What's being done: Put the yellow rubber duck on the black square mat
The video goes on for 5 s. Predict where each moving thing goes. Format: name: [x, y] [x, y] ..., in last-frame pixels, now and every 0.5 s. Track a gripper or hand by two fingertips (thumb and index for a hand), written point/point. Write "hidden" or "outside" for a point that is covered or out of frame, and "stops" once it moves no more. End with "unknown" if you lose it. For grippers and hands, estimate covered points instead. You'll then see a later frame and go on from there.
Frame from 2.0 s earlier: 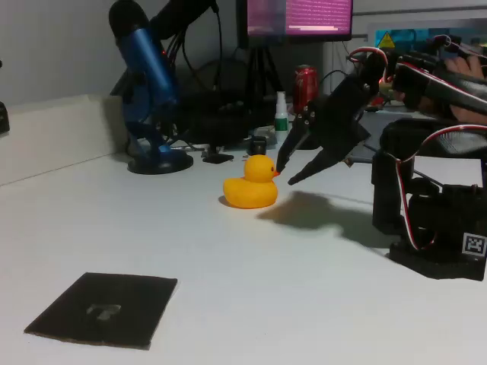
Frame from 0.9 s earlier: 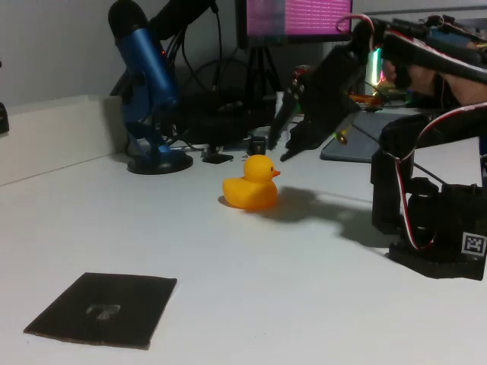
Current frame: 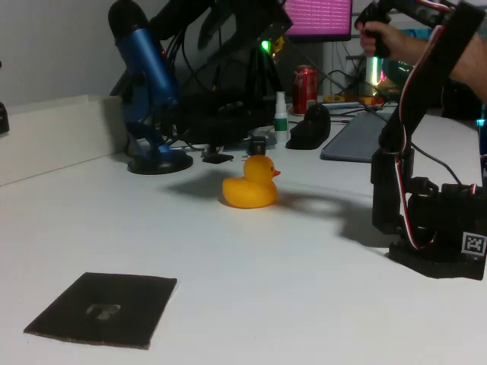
human hand on the left: [366, 27]/[358, 26] [369, 40]/[362, 43] [375, 39]/[368, 43] [387, 35]/[379, 40] [393, 36]/[386, 40] [411, 52]/[402, 55] [408, 53]/[397, 56] [405, 58]/[395, 62] [403, 60]/[393, 64] [401, 63]/[390, 68] [399, 64]/[389, 68]
human hand on the right: [453, 71]/[449, 55] [428, 66]/[422, 79] [436, 87]/[430, 105] [439, 90]/[434, 106] [443, 97]/[437, 109] [440, 98]/[437, 110] stops
gripper: [202, 63]/[197, 56] [227, 115]/[220, 112] [245, 109]/[239, 106] [275, 103]/[271, 100] [301, 100]/[297, 96] [305, 128]/[302, 126] [290, 130]/[286, 127] [278, 149]/[272, 147] [278, 148]/[255, 142] [280, 161]/[257, 157] [279, 163]/[256, 158]

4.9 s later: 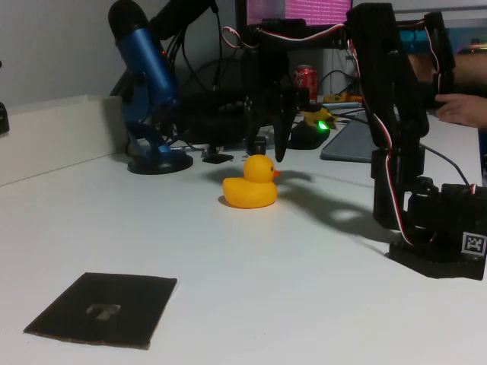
human hand on the left: [399, 63]/[389, 68] [399, 65]/[388, 71] [404, 65]/[393, 71] [402, 65]/[391, 71] [391, 65]/[380, 71] [386, 65]/[375, 72] [384, 65]/[373, 72] [383, 65]/[372, 72] [378, 65]/[366, 74] stops
gripper: [279, 162]/[256, 158] [282, 173]/[259, 170] [293, 170]/[272, 167] [294, 170]/[273, 167] [274, 176]/[249, 174] [265, 179]/[238, 178] [265, 179]/[238, 178] [265, 180]/[240, 179] [256, 184]/[229, 184] [258, 183]/[232, 183] [260, 182]/[234, 182]

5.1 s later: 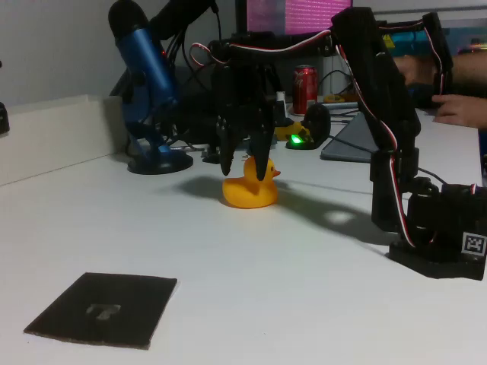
yellow rubber duck: [251, 184] [251, 184] [251, 184] [251, 184] [251, 184] [251, 184] [251, 184] [251, 184] [253, 182] [253, 182] [248, 147]
human hand on the left: [378, 65]/[365, 74] [378, 65]/[367, 74] [377, 65]/[365, 74] [373, 64]/[350, 76] [374, 62]/[352, 71] [381, 61]/[364, 69] [388, 61]/[376, 68] [388, 61]/[376, 68] [388, 59]/[380, 65] [387, 50]/[379, 56] [390, 32]/[381, 36]
gripper: [260, 182]/[235, 182] [260, 183]/[239, 182] [260, 183]/[245, 182] [257, 183]/[232, 183] [253, 180]/[226, 178] [265, 174]/[241, 172] [271, 170]/[247, 168] [269, 171]/[245, 169] [269, 169]/[256, 168] [269, 169]/[256, 168] [263, 136]/[249, 132]

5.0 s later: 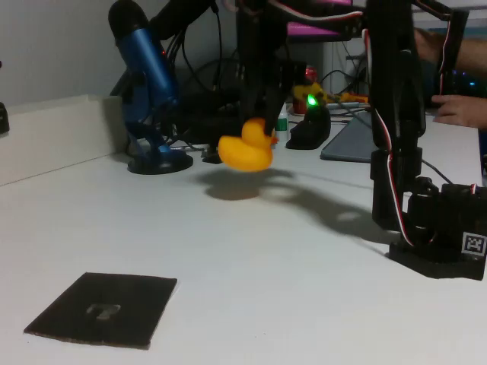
yellow rubber duck: [248, 147] [259, 109] [213, 100] [187, 124] [132, 171] [109, 240] [125, 274] [123, 275] [120, 276] stops
human hand on the left: [390, 32]/[381, 36] [388, 27]/[379, 30] [401, 27]/[387, 27] [396, 33]/[379, 34] [367, 46]/[352, 41] [375, 61]/[364, 68] [378, 68]/[366, 76] [378, 67]/[365, 75] [387, 54]/[375, 57] [393, 41]/[381, 40] [395, 31]/[379, 23]
gripper: [263, 136]/[249, 132] [277, 99]/[264, 93] [239, 86]/[219, 77] [215, 110]/[192, 102] [157, 154]/[134, 146] [133, 217]/[110, 214] [148, 250]/[125, 251] [148, 250]/[118, 252] [148, 245]/[94, 248] [176, 152]/[122, 143] [209, 28]/outside

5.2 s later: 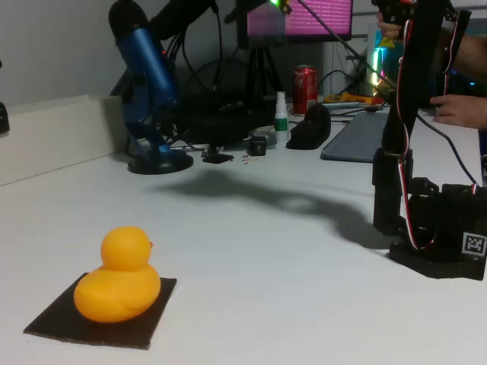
human hand on the left: [396, 27]/[379, 16] [391, 24]/[380, 18] [395, 56]/[384, 51] [399, 88]/[388, 84] [402, 92]/[388, 88] [406, 98]/[391, 95] [408, 103]/[393, 102] stops
gripper: [224, 28]/[204, 9] [247, 56]/[237, 48] [256, 121]/[247, 114] [266, 170]/[259, 162] [270, 179]/[262, 171] [272, 183]/[264, 176] [280, 197]/[271, 190] stops

